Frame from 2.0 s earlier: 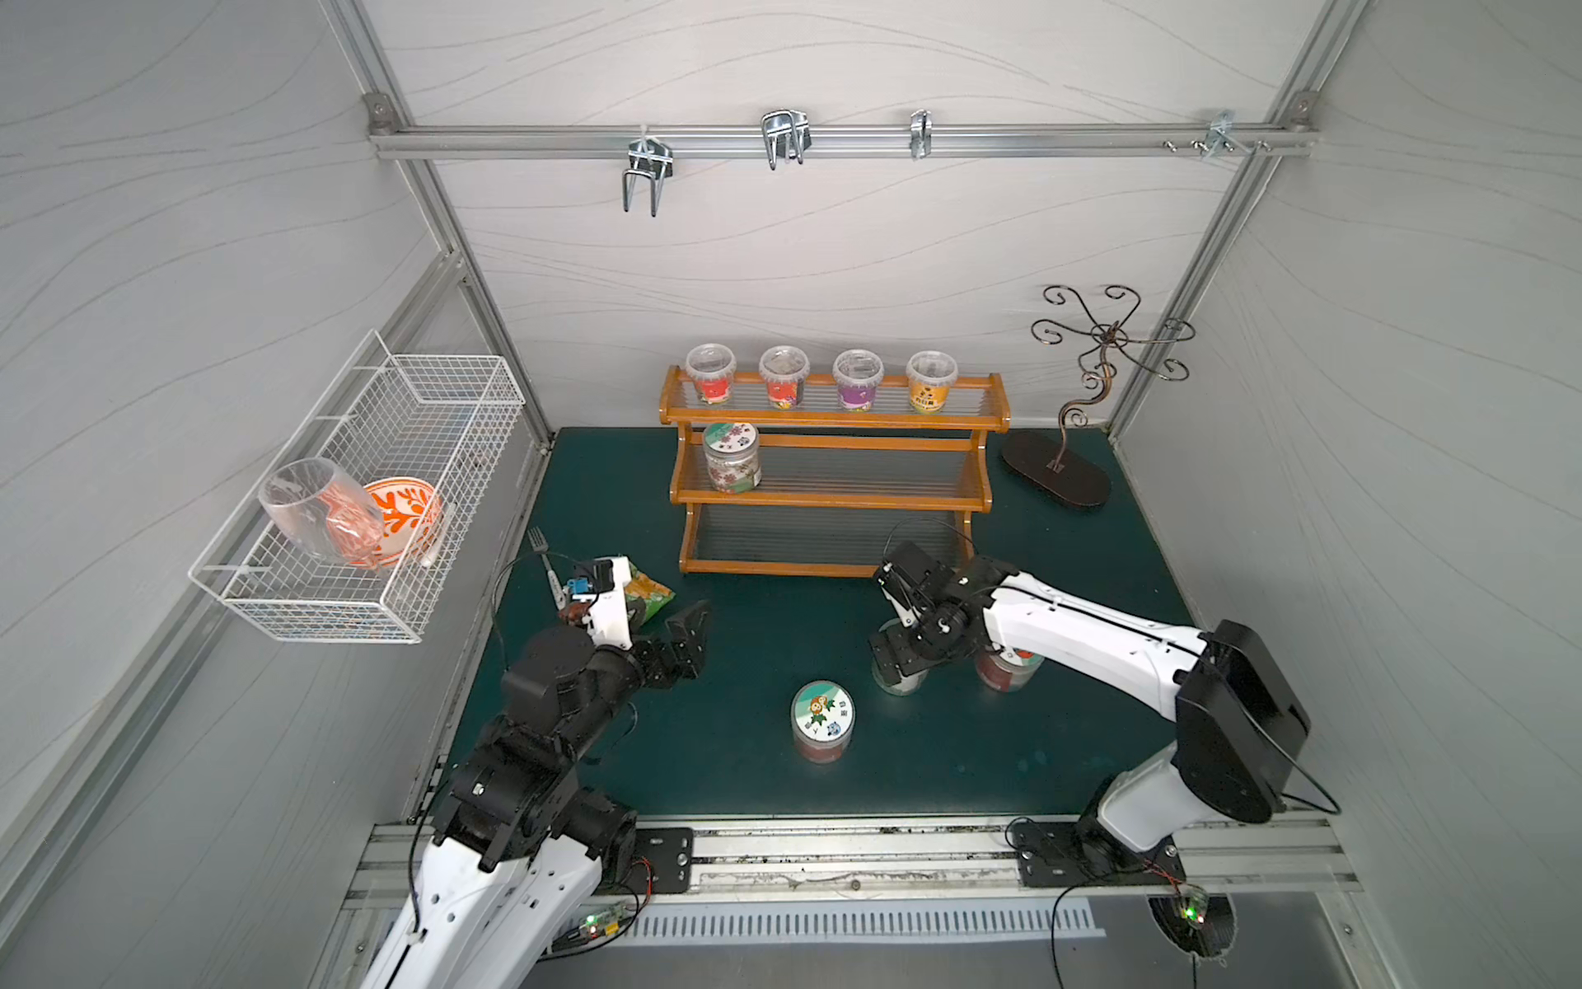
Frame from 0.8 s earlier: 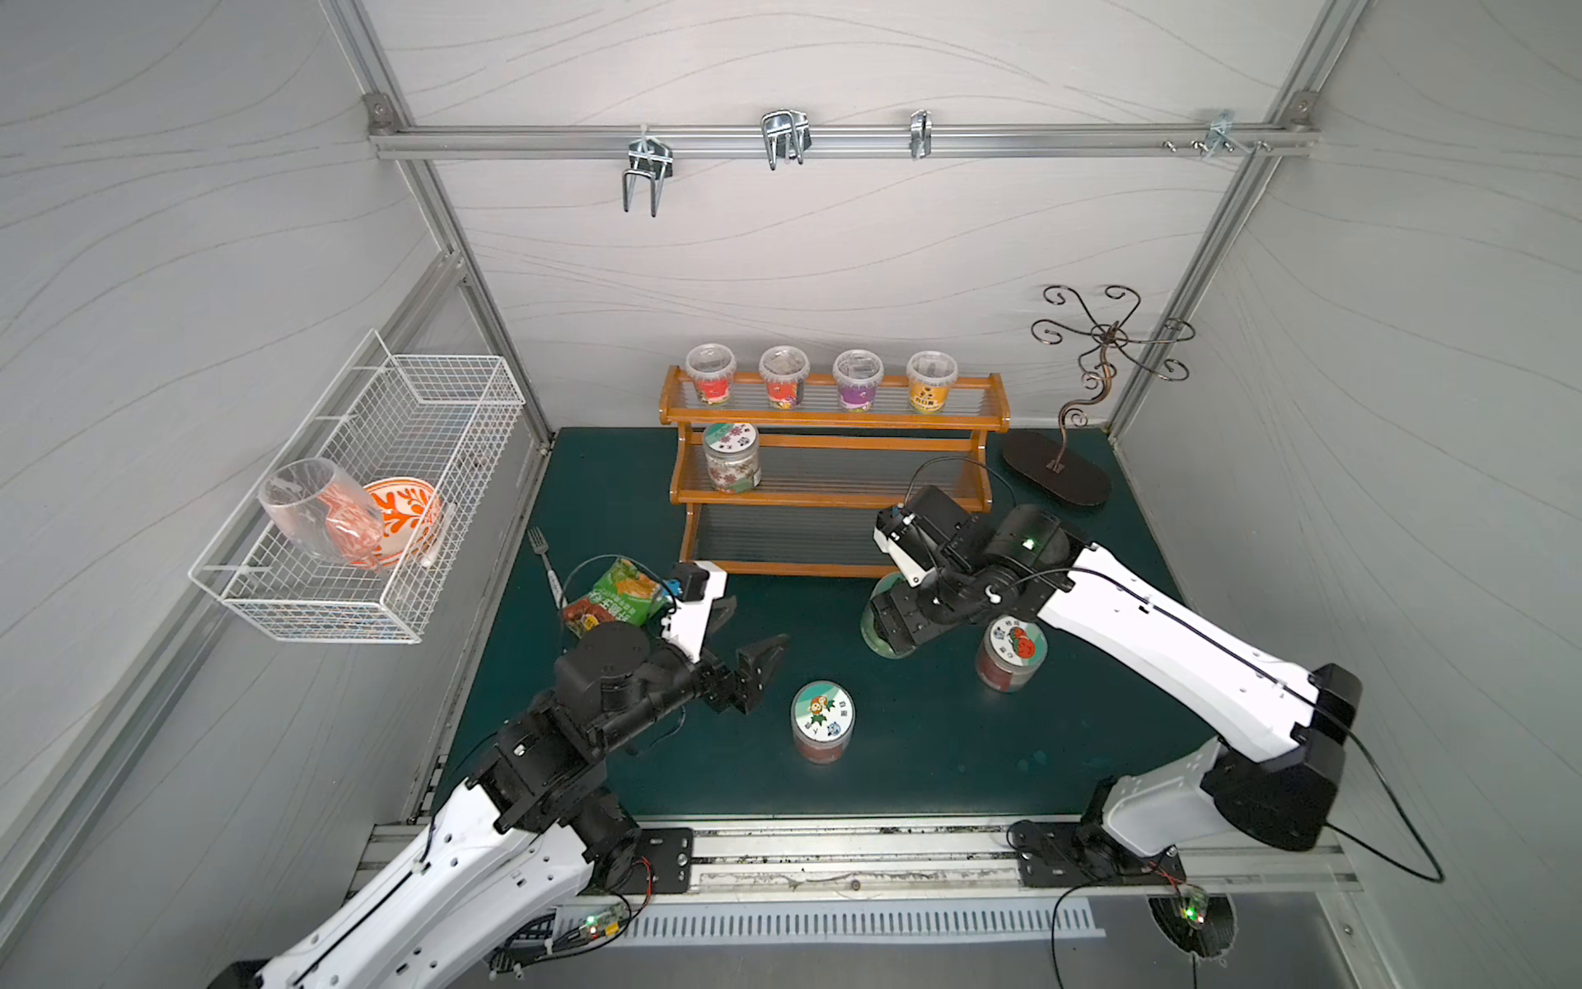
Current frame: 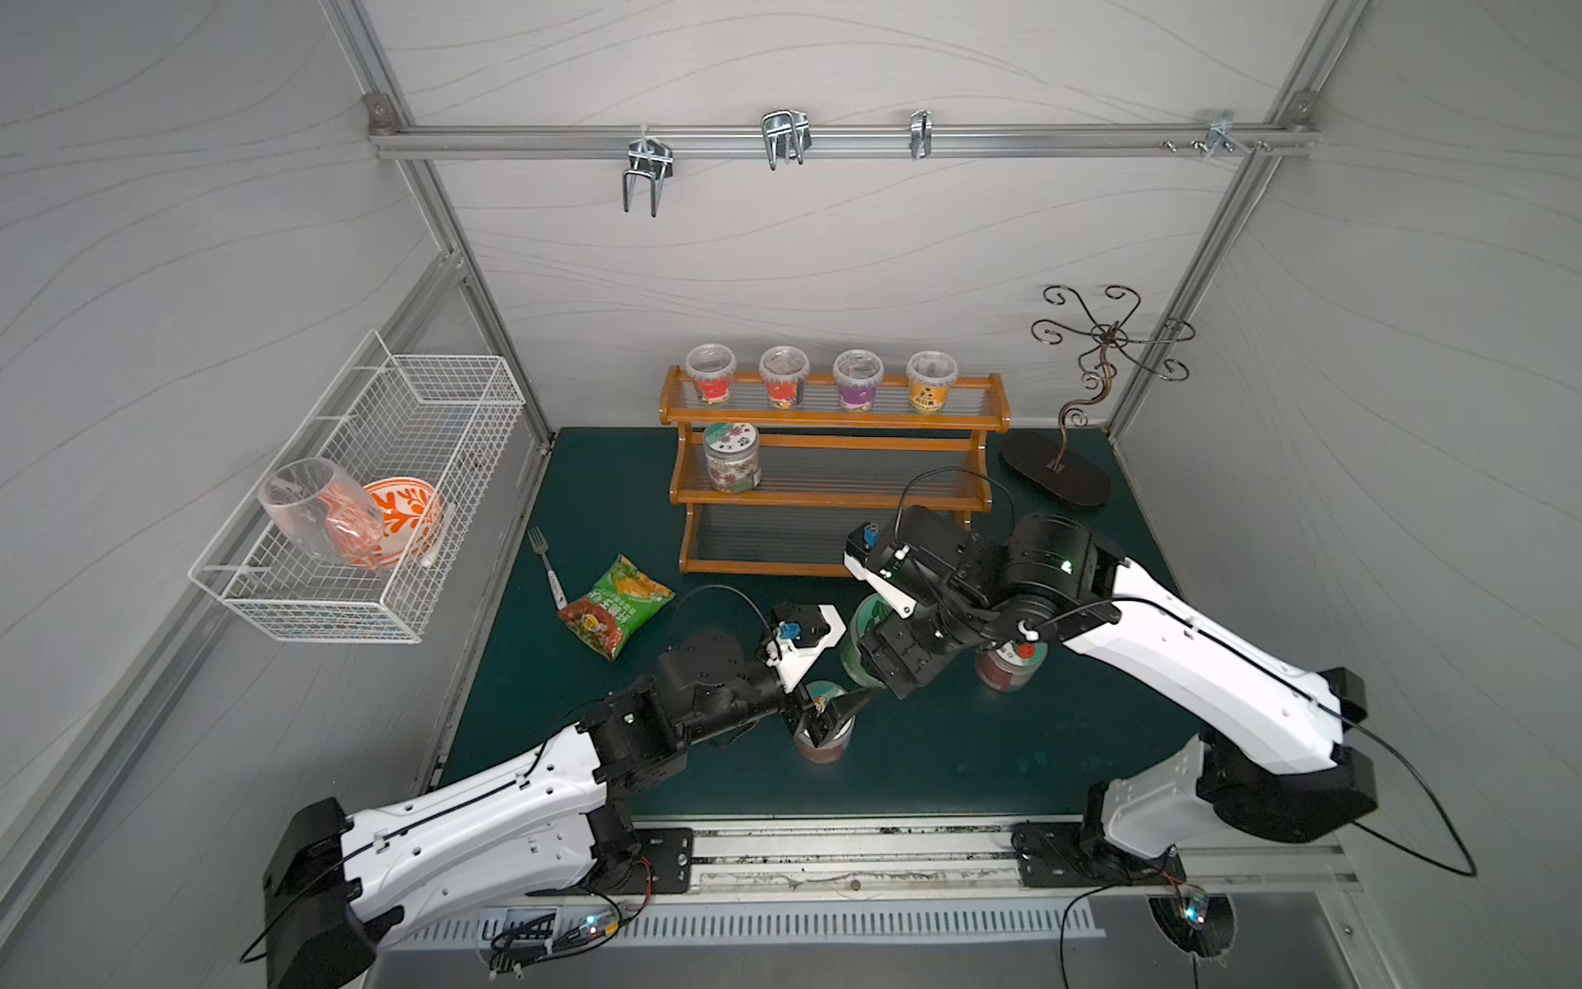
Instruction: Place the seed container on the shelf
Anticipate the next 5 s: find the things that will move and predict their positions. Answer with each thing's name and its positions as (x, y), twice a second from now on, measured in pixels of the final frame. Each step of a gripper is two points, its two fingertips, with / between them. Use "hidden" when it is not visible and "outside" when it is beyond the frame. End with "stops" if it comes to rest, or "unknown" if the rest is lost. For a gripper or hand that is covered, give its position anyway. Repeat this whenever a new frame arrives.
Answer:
green-label seed container: (875, 643) (863, 653) (858, 653) (858, 625) (838, 588) (813, 533) (800, 496) (798, 474) (796, 463) stops
left gripper: (843, 732)/(868, 690) (863, 707)/(851, 659) (868, 698)/(842, 651) (878, 664)/(830, 630) (860, 630)/(808, 606) (844, 560)/(781, 546) (835, 513)/(768, 506) (833, 487)/(764, 482) (830, 474)/(761, 469) (831, 464)/(755, 460) (831, 460)/(744, 457)
right gripper: (880, 685)/(868, 630) (859, 697)/(851, 639) (855, 700)/(846, 638) (895, 688)/(873, 636) (964, 648)/(939, 603) (972, 650)/(952, 603) (972, 652)/(952, 605) (966, 655)/(944, 610) stops

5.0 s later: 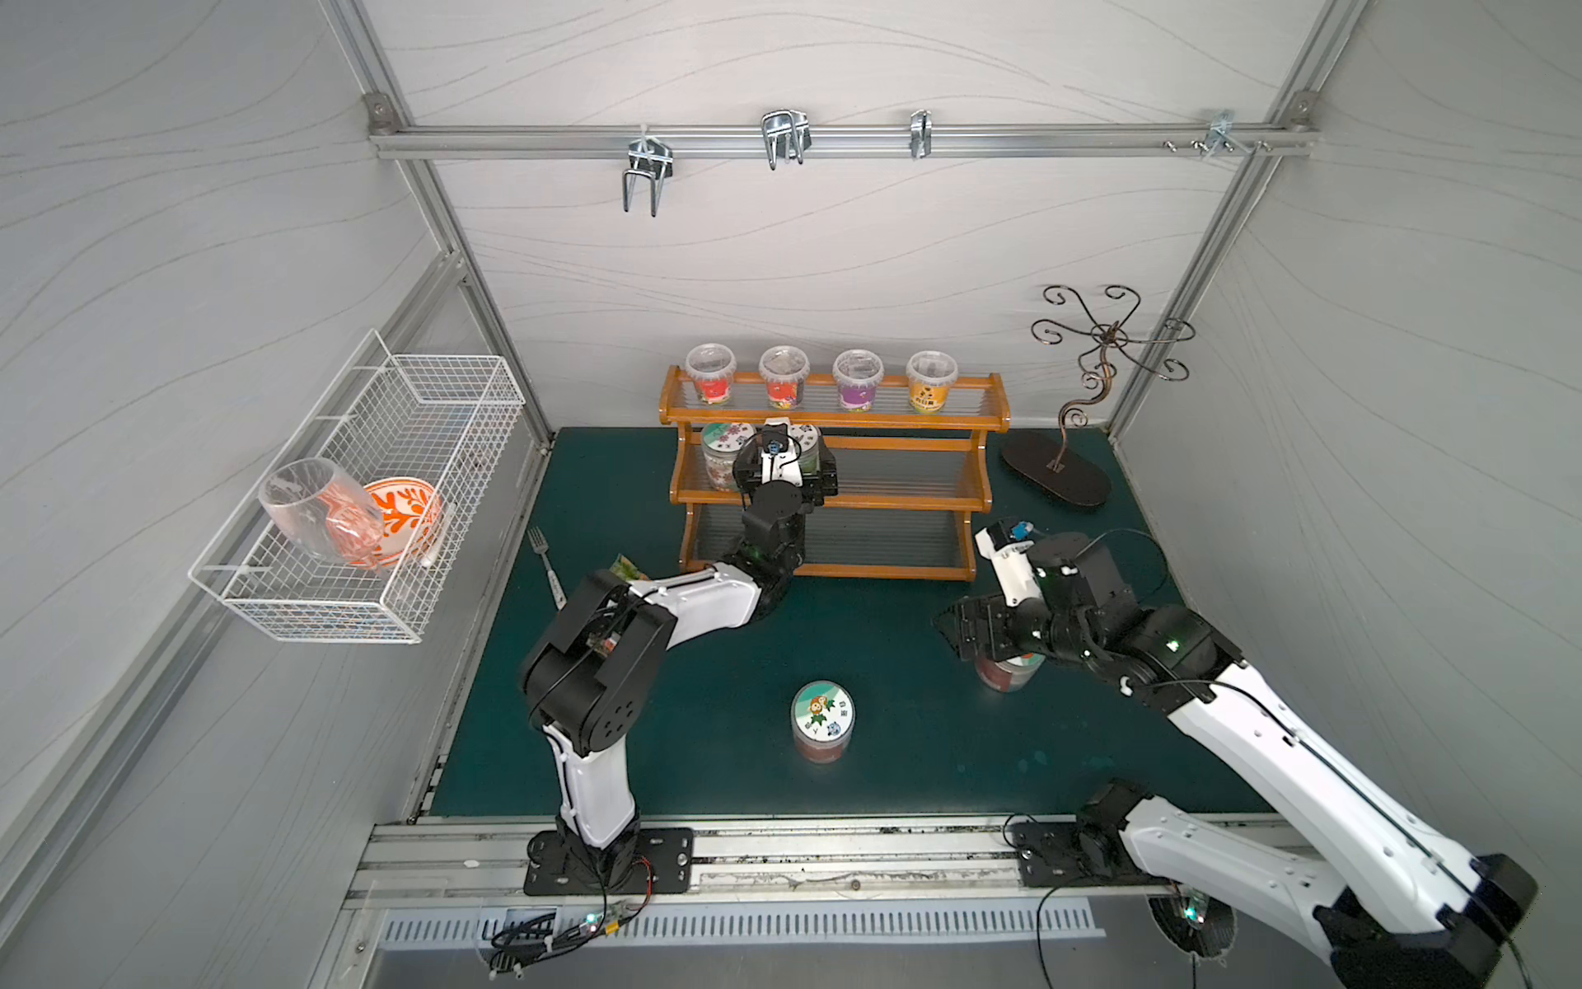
seed container with flower lid: (823, 719) (823, 719) (823, 719) hidden hidden hidden hidden hidden hidden (753, 649) (750, 631)
left gripper: (831, 460)/(744, 457) (828, 482)/(734, 477) (791, 544)/(744, 541) (815, 616)/(760, 613) (839, 687)/(775, 685) (863, 759)/(791, 757) (858, 755)/(791, 753) (845, 750)/(784, 747) (814, 716)/(755, 708) (781, 670)/(723, 655) (780, 647)/(722, 632)
right gripper: (959, 655)/(937, 613) (959, 655)/(937, 616) (959, 663)/(937, 621) (959, 667)/(937, 626) (959, 671)/(937, 630) (959, 675)/(937, 635) (958, 676)/(937, 637) (955, 679)/(934, 639) (921, 659)/(921, 617) (864, 630)/(893, 584) (800, 632)/(828, 581)

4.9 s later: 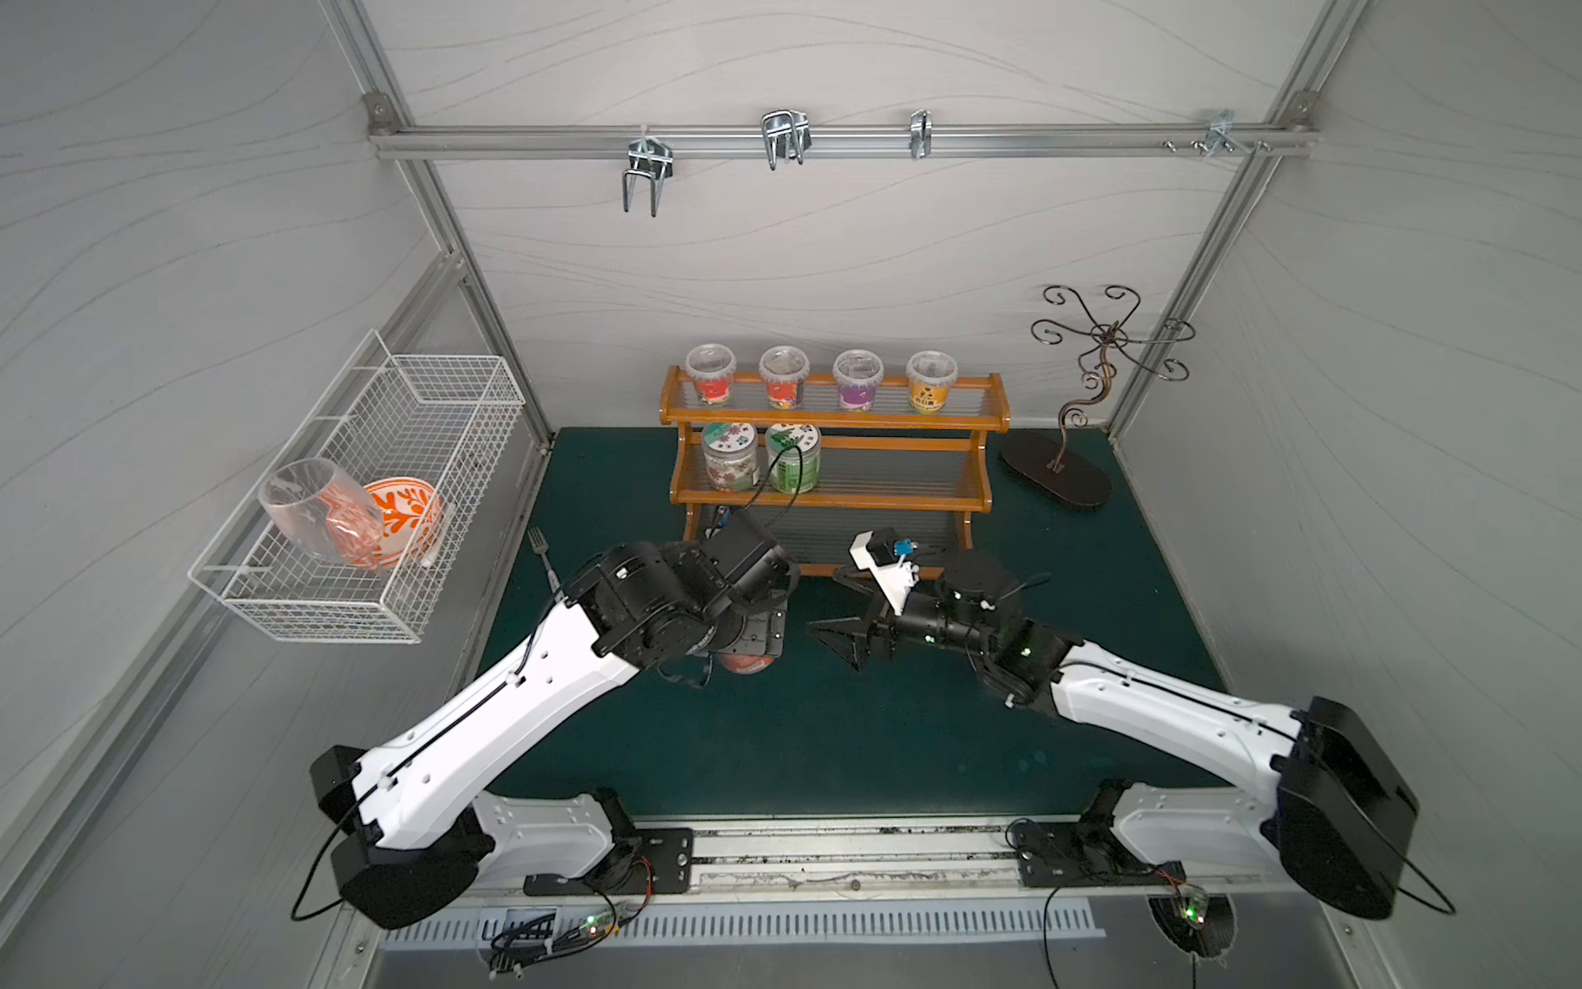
seed container with flower lid: (749, 633) (756, 623) (759, 623) (756, 618) (763, 614) (776, 611) (784, 608) (791, 601) (825, 565) (868, 504) (875, 474)
left gripper: (779, 650)/(719, 635) (786, 635)/(732, 621) (788, 635)/(734, 621) (786, 630)/(732, 616) (790, 628)/(743, 606) (794, 628)/(769, 584) (798, 626)/(774, 579) (804, 617)/(790, 564) (783, 609)/(783, 559) (760, 610)/(767, 558) (759, 609)/(766, 552)
right gripper: (808, 628)/(835, 579) (766, 648)/(796, 588) (751, 645)/(781, 588) (744, 638)/(774, 584) (748, 640)/(778, 585) (751, 648)/(784, 588) (756, 640)/(788, 591) (765, 633)/(799, 586) (800, 592)/(848, 560) (843, 518)/(900, 507) (852, 486)/(907, 479)

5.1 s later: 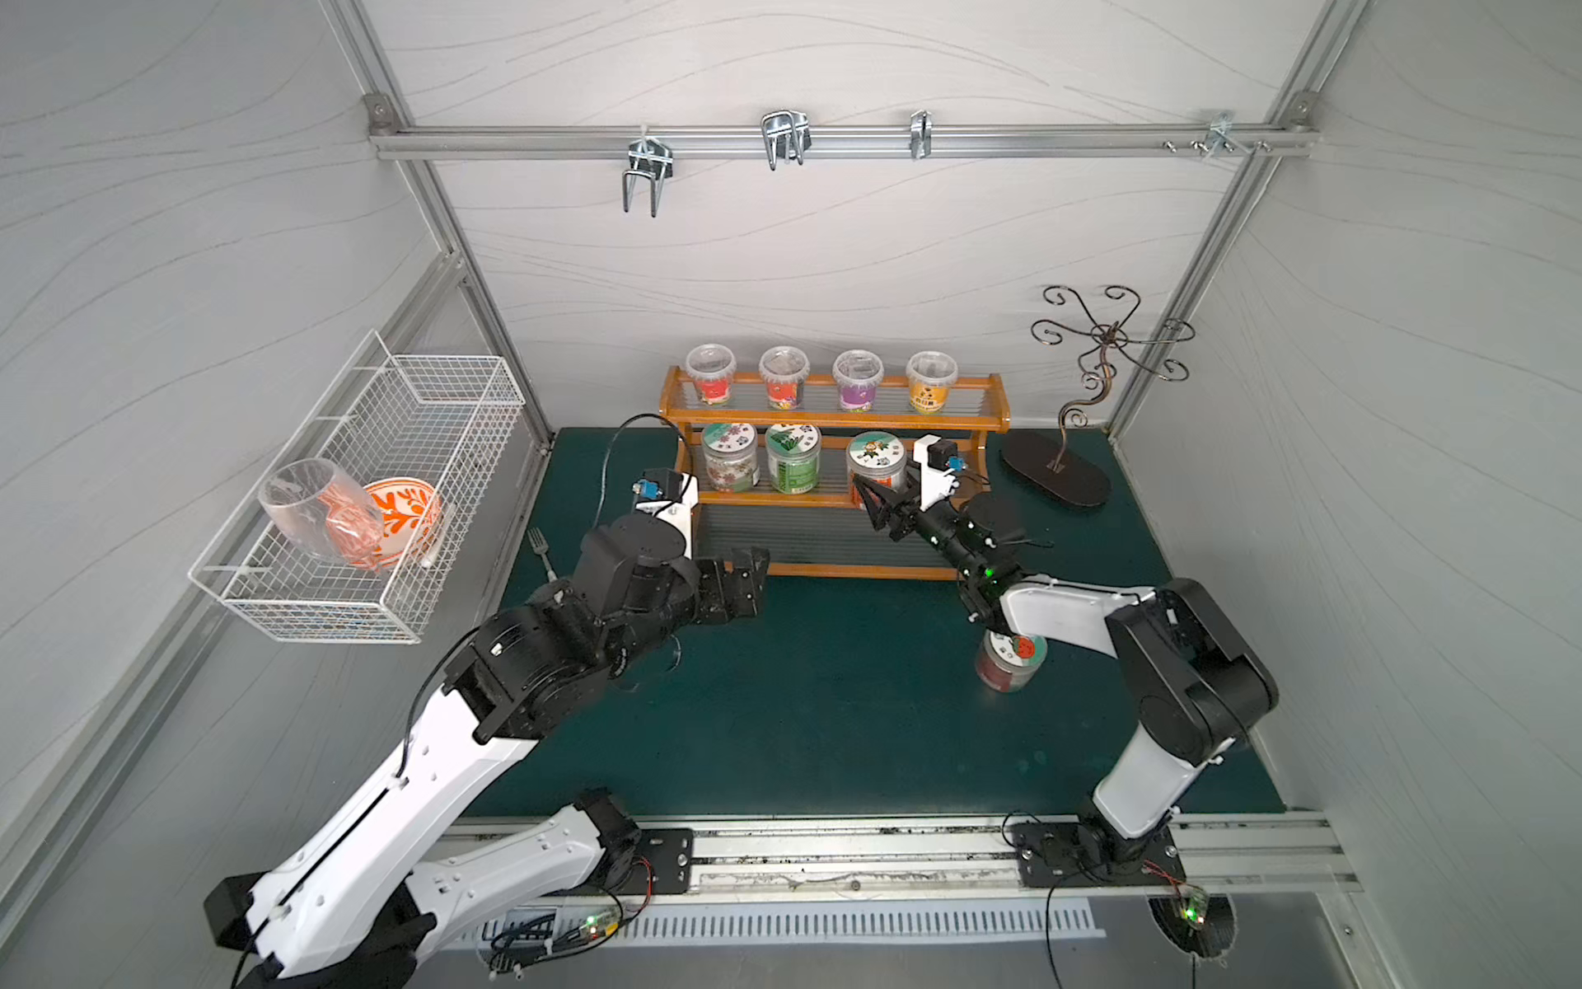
left gripper: (759, 608)/(766, 551) (761, 601)/(766, 544) (761, 598)/(769, 541) (761, 604)/(769, 545) (757, 607)/(764, 548) (761, 614)/(771, 556) (797, 622)/(809, 567) (911, 702)/(931, 652) (1009, 742)/(1026, 702) (1028, 722)/(1048, 687) (1023, 697)/(1051, 663)
right gripper: (853, 482)/(907, 475) (843, 475)/(897, 467) (840, 465)/(895, 462) (846, 467)/(902, 464) (842, 478)/(900, 471) (845, 490)/(903, 480) (885, 512)/(938, 498) (986, 554)/(1000, 530) (1060, 586)/(1070, 551) stops

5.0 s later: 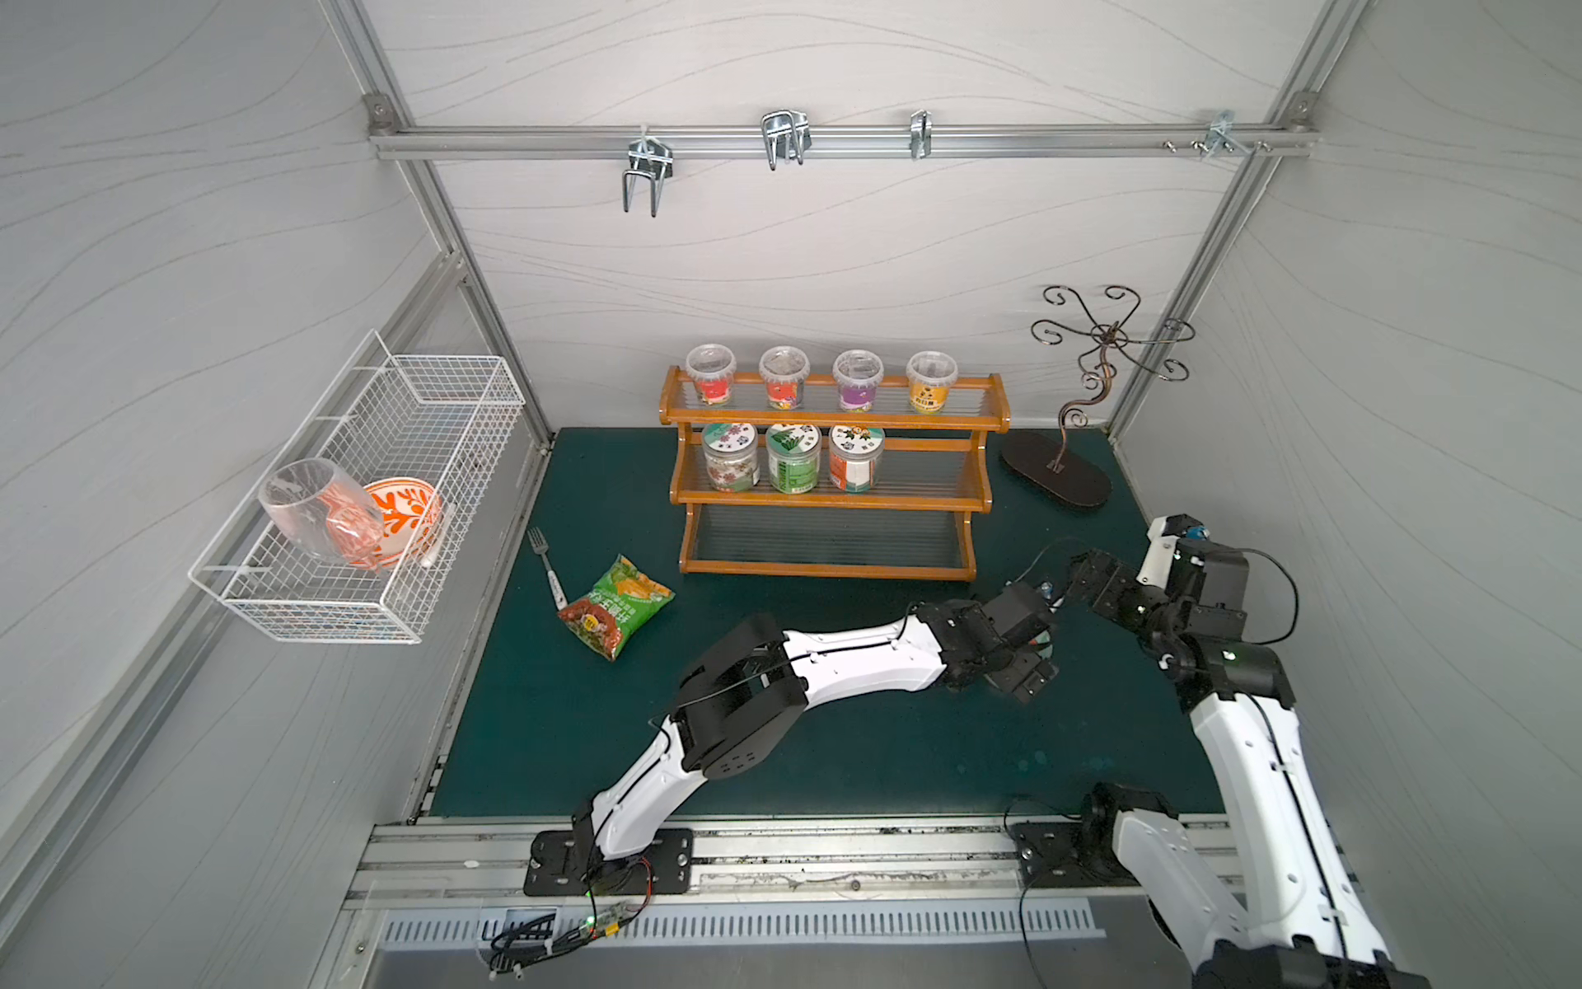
seed container with tomato lid: hidden hidden hidden (907, 623) (925, 611) (900, 626) (866, 648) (847, 660) stops
left gripper: (1023, 697)/(1051, 663) (972, 681)/(997, 642) (921, 664)/(943, 621) (870, 648)/(890, 601) (858, 677)/(870, 633) (858, 677)/(868, 630) (842, 674)/(866, 635) (831, 673)/(866, 640) (825, 674)/(867, 644) (833, 675)/(861, 640) (855, 677)/(850, 637)
right gripper: (1065, 591)/(1080, 554) (1021, 592)/(1040, 558) (976, 593)/(999, 562) (932, 593)/(959, 566) (932, 593)/(962, 571) (915, 621)/(942, 593) (919, 632)/(935, 600) (921, 637)/(932, 602) (920, 634)/(932, 599) (913, 623)/(933, 593) (900, 625)/(920, 594)

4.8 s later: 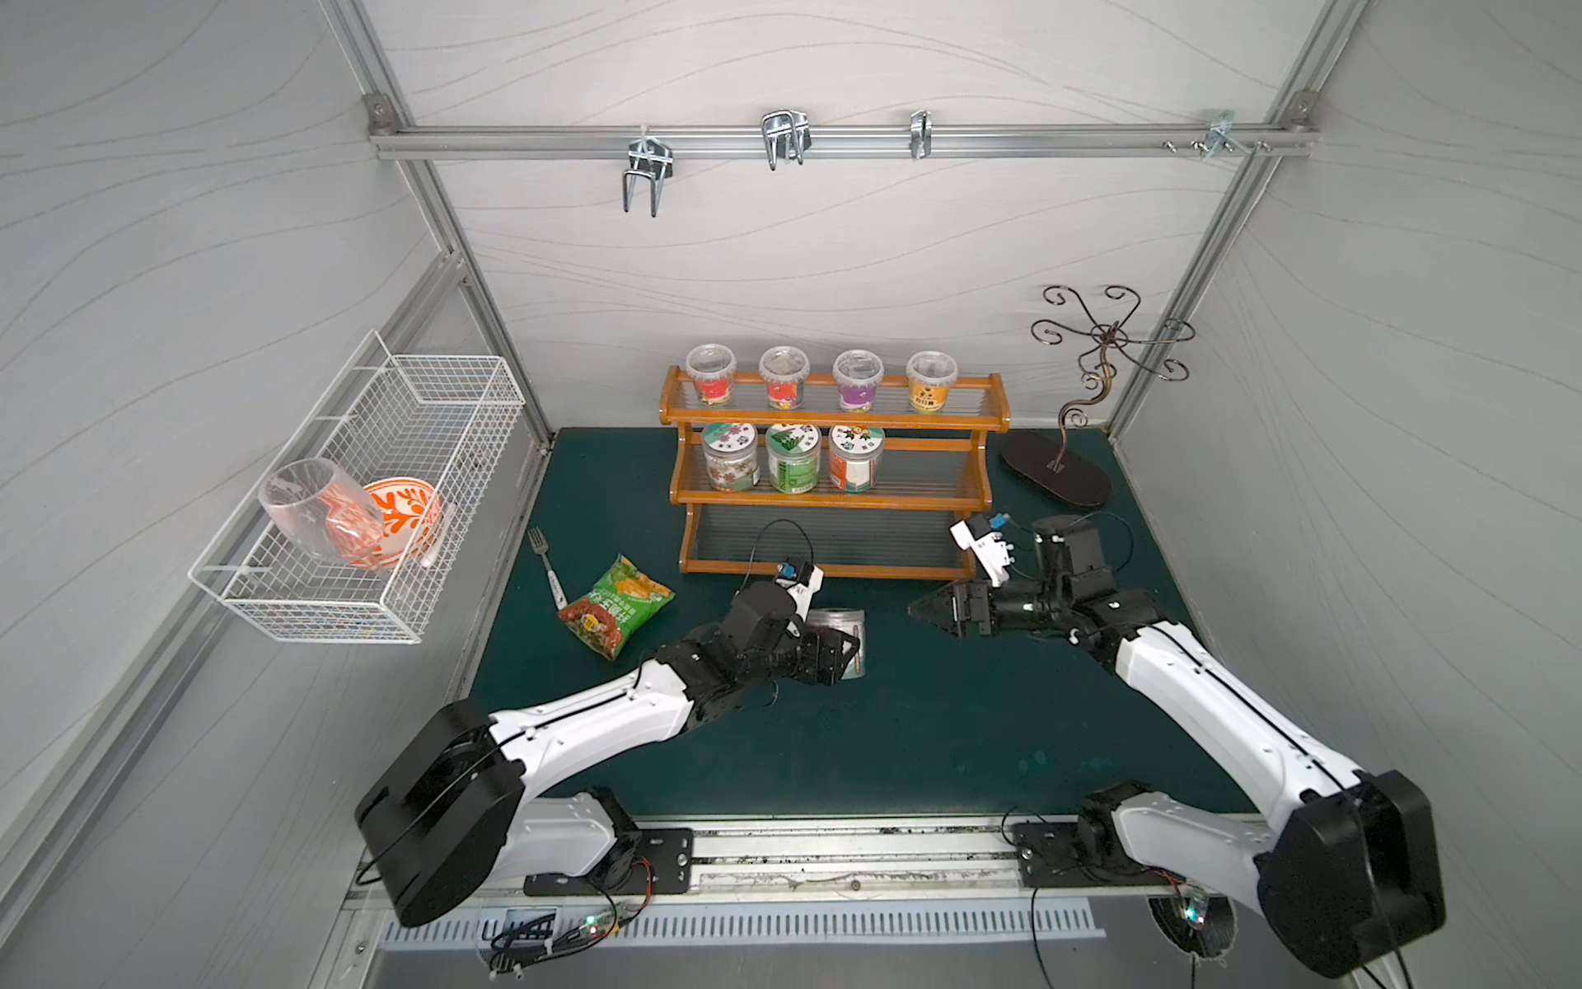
seed container with tomato lid: (833, 645) (858, 658) (863, 673) (866, 667) (870, 661) (872, 662) (875, 653) (894, 625) (919, 574) (933, 519) (937, 485)
left gripper: (843, 675)/(855, 635) (873, 680)/(843, 640) (878, 697)/(848, 655) (878, 694)/(847, 653) (879, 690)/(845, 650) (883, 692)/(845, 649) (886, 688)/(841, 644) (880, 660)/(835, 629) (882, 617)/(831, 605) (873, 602)/(824, 599) (864, 606)/(817, 601)
right gripper: (907, 613)/(934, 588) (890, 643)/(900, 603) (880, 670)/(875, 618) (874, 677)/(875, 619) (874, 682)/(879, 625) (875, 681)/(882, 627) (878, 672)/(887, 622) (891, 649)/(907, 605) (904, 594)/(936, 560) (913, 537)/(953, 513) (917, 502)/(960, 483)

